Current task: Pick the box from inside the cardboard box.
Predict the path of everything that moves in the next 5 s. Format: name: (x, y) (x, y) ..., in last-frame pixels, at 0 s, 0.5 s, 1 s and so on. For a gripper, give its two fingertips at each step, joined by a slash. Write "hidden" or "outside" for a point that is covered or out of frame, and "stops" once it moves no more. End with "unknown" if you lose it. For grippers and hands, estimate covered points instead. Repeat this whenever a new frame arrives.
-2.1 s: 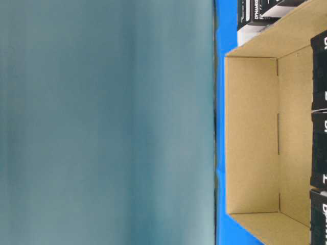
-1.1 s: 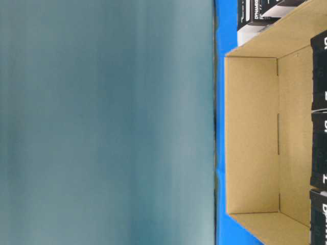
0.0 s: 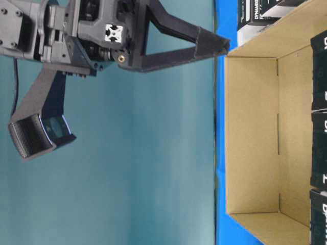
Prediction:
black and white Dynamixel box: (323, 71) (323, 71) (323, 71) (323, 71) (323, 71) (323, 71) (323, 71) (323, 72) (313, 76) (300, 81) (294, 82)
robot's right gripper: (220, 56)/(219, 57) (230, 65)/(221, 74) (245, 70)/(229, 83) (285, 81)/(267, 97) (306, 90)/(292, 96) (317, 92)/(301, 97) outside/(319, 93) outside/(311, 93) (301, 93)/(287, 92) (275, 95)/(266, 91) (265, 96)/(258, 90)

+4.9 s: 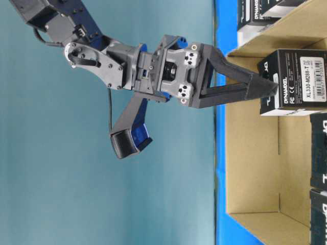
black and white Dynamixel box: (294, 82) (292, 81) (291, 80) (291, 80) (291, 80) (291, 80) (291, 80) (291, 81) (269, 76) (170, 56) (71, 36)
robot's right gripper: (266, 96)/(259, 89) (209, 96)/(213, 91) (67, 65)/(98, 80) (94, 67)/(110, 82) (207, 81)/(195, 95) (254, 80)/(231, 97) (274, 83)/(244, 100) (306, 85)/(269, 102) (297, 88)/(275, 97) (202, 101)/(194, 105) (54, 45)/(66, 57)

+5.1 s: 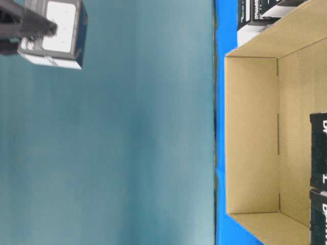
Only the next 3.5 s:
robot's right gripper: (45, 36)/(58, 48) outside outside outside outside outside outside outside

